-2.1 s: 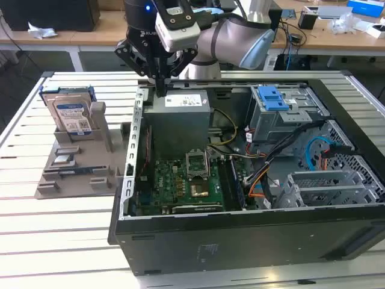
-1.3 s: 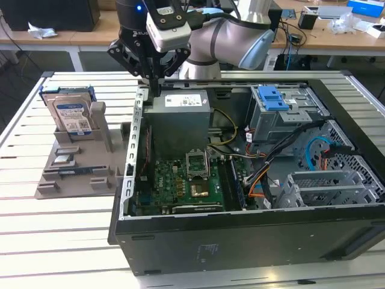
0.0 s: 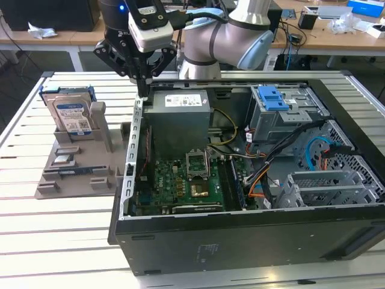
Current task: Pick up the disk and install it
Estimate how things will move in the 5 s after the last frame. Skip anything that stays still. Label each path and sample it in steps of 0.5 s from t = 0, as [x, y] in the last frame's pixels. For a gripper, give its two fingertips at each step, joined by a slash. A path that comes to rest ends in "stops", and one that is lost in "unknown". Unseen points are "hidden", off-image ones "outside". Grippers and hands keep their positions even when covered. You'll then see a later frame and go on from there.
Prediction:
gripper: [144, 95]/[144, 95] [139, 95]/[138, 95] [134, 95]/[134, 95] [130, 95]/[129, 95] [125, 95]/[125, 95] [120, 95]/[120, 95] [116, 95]/[116, 95] [110, 95]/[110, 95] [104, 95]/[103, 95] [99, 96]/[99, 95] [94, 96]/[94, 96]

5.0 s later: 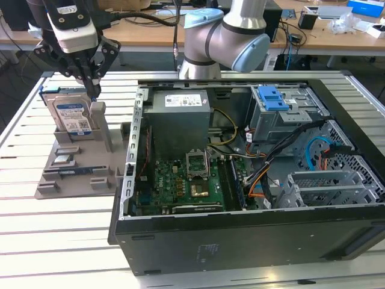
gripper: [94, 96]/[94, 96] [87, 96]/[87, 96] [80, 96]/[80, 96] [77, 96]/[76, 96] [71, 96]/[70, 96] [66, 96]/[66, 96] [60, 96]/[60, 96] [54, 96]/[53, 96] [49, 96]/[48, 96] [43, 96]/[43, 96] [38, 96]/[38, 96]

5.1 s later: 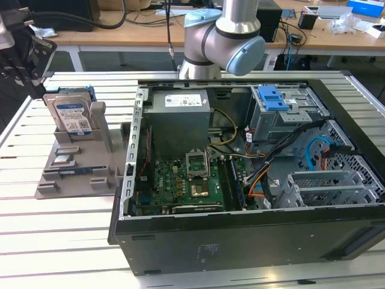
gripper: [38, 96]/[37, 96] [32, 96]/[31, 96] [26, 96]/[26, 96] [22, 97]/[21, 97] [16, 97]/[16, 97] [18, 93]/[17, 93] [21, 89]/[20, 89] [24, 85]/[23, 85] [27, 80]/[27, 80] [30, 76]/[30, 76] [30, 76]/[30, 76]

